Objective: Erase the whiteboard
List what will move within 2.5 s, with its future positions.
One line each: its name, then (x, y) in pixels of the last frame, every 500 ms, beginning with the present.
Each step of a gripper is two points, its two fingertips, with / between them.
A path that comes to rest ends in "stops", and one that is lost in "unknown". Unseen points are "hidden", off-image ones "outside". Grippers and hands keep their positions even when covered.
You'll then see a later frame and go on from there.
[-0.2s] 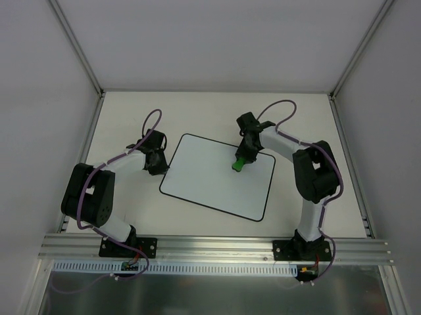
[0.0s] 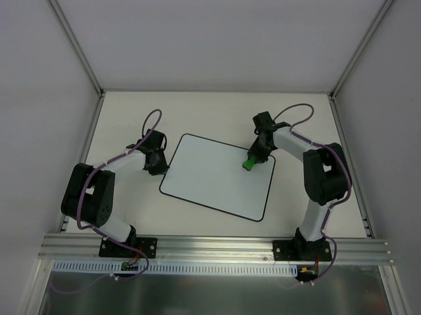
green eraser: (251, 162) (278, 164) (303, 167) stops
robot's left gripper: (165, 172)/(165, 172) (165, 172)/(165, 172) (165, 172)/(165, 172) (163, 175)/(165, 174) (146, 152)/(169, 146) (88, 150)/(118, 148)
robot's right gripper: (251, 159)/(256, 162) (287, 158)/(291, 161) (304, 164)/(308, 167) (299, 161)/(315, 174) (320, 132)/(343, 146) (334, 151)/(368, 157)

